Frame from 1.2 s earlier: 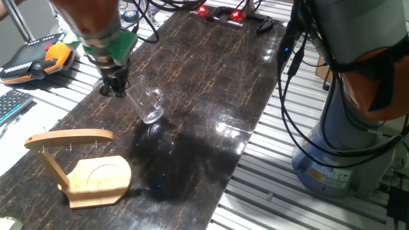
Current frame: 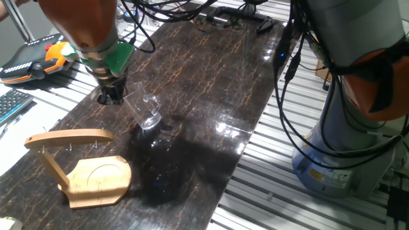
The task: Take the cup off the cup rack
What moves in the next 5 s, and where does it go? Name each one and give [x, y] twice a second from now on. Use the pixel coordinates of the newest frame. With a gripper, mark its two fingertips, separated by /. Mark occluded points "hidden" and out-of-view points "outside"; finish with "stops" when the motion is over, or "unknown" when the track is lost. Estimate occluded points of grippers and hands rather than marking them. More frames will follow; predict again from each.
clear glass mug: [143, 107] [144, 107] [144, 108] [143, 109] [143, 111] [153, 116] stops
gripper: [118, 101]/[118, 100] [118, 103]/[118, 103] [120, 105]/[120, 104] [120, 104]/[121, 102] [120, 103]/[121, 101] [120, 101]/[122, 99] [118, 100]/[118, 100] [112, 100]/[112, 100] stops

